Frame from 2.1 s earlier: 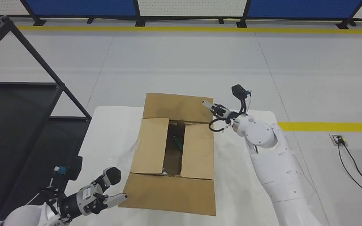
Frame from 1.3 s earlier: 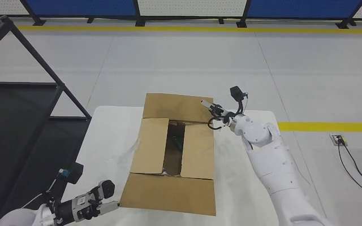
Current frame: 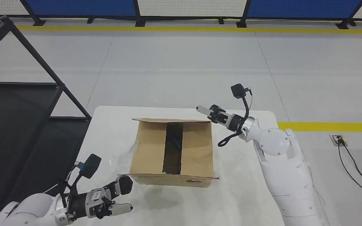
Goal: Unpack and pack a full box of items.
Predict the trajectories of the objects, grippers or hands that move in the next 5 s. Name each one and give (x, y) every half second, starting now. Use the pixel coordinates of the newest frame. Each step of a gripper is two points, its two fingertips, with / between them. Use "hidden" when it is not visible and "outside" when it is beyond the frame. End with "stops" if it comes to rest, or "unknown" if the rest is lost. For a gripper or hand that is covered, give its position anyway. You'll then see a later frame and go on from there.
robot's left gripper: (131, 180)/(130, 210) (136, 171)/(144, 196) (148, 156)/(163, 171) (148, 153)/(166, 166) (151, 148)/(170, 159) (134, 139)/(145, 144) (104, 157)/(111, 155) (90, 154)/(114, 154) (95, 153)/(127, 165) (104, 148)/(135, 160) (97, 145)/(129, 152)
robot's right gripper: (197, 109)/(210, 110) (192, 118)/(206, 119) (192, 121)/(203, 127) (190, 122)/(200, 131) (192, 119)/(197, 138) (190, 127)/(196, 143) (188, 124)/(195, 139) (186, 128)/(193, 142) (188, 131)/(194, 144) stops

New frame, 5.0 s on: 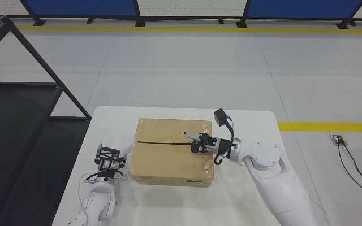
clear packing tape strip: (126, 153) (123, 148) (120, 144) (118, 142) (117, 139) (117, 138) (120, 141) (123, 144) (123, 141) (121, 135) (118, 130)
robot's left gripper: (97, 145)/(129, 151) (86, 142)/(122, 142) (76, 141)/(113, 136) (74, 140)/(111, 134) (70, 137)/(108, 129) (69, 133)/(107, 124) (82, 143)/(117, 138) (97, 140)/(130, 143) (87, 134)/(121, 131) (72, 127)/(110, 120) (71, 120)/(112, 113)
robot's right gripper: (185, 133)/(193, 145) (189, 128)/(194, 142) (190, 124)/(195, 141) (190, 125)/(194, 142) (190, 126)/(195, 143) (190, 127)/(195, 144) (191, 126)/(196, 143) (190, 124)/(194, 141) stops

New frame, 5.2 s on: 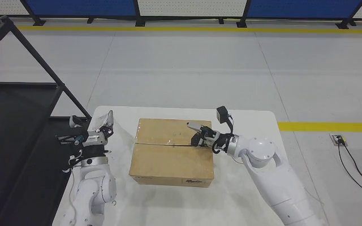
clear packing tape strip: (118, 128) (128, 127) (139, 127) (152, 131) (160, 134) (162, 134) stops
robot's left gripper: (71, 118)/(114, 111) (86, 113)/(130, 111) (108, 111)/(150, 116) (127, 113)/(166, 122) (147, 117)/(184, 131) (117, 112)/(160, 118) (78, 121)/(120, 121) (117, 125)/(146, 137) (124, 114)/(153, 128) (141, 113)/(164, 132) (146, 112)/(168, 132)
robot's right gripper: (188, 123)/(193, 140) (189, 123)/(193, 140) (193, 124)/(197, 141) (196, 125)/(200, 143) (197, 125)/(200, 143) (197, 124)/(201, 142) (192, 122)/(198, 140) (193, 129)/(200, 142) (193, 134)/(199, 146) (191, 140)/(197, 150) (198, 127)/(202, 142)

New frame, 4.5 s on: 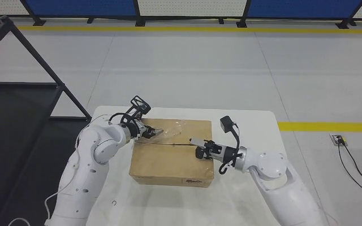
clear packing tape strip: (162, 134) (164, 136) (165, 139) (167, 143) (170, 144) stops
robot's left gripper: (141, 113)/(164, 132) (146, 112)/(168, 132) (151, 115)/(172, 137) (156, 119)/(175, 145) (157, 119)/(175, 145) (147, 117)/(168, 140) (140, 119)/(161, 140) (138, 123)/(160, 143) (136, 126)/(158, 146) (137, 127)/(158, 146) (118, 121)/(142, 136)
robot's right gripper: (191, 140)/(197, 150) (198, 127)/(202, 142) (196, 127)/(202, 144) (195, 127)/(201, 144) (190, 122)/(197, 142) (192, 130)/(199, 146) (193, 142)/(194, 142) (194, 145)/(194, 145) (190, 141)/(196, 148) (199, 130)/(209, 145) (180, 129)/(186, 135)

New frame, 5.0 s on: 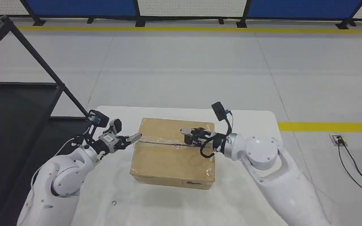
robot's left gripper: (118, 121)/(142, 136) (108, 127)/(132, 140) (104, 125)/(128, 137) (92, 128)/(116, 137) (84, 133)/(108, 140) (80, 139)/(104, 144) (82, 143)/(105, 148) (87, 145)/(108, 148) (90, 141)/(111, 145) (96, 137)/(118, 143) (97, 134)/(119, 142)
robot's right gripper: (180, 129)/(186, 135) (175, 140)/(176, 140) (192, 142)/(192, 142) (184, 141)/(184, 142) (172, 144)/(172, 145) (159, 142)/(159, 142) (143, 141)/(143, 141) (136, 140)/(136, 140) (146, 139)/(146, 139) (161, 143)/(162, 143) (186, 141)/(186, 142)

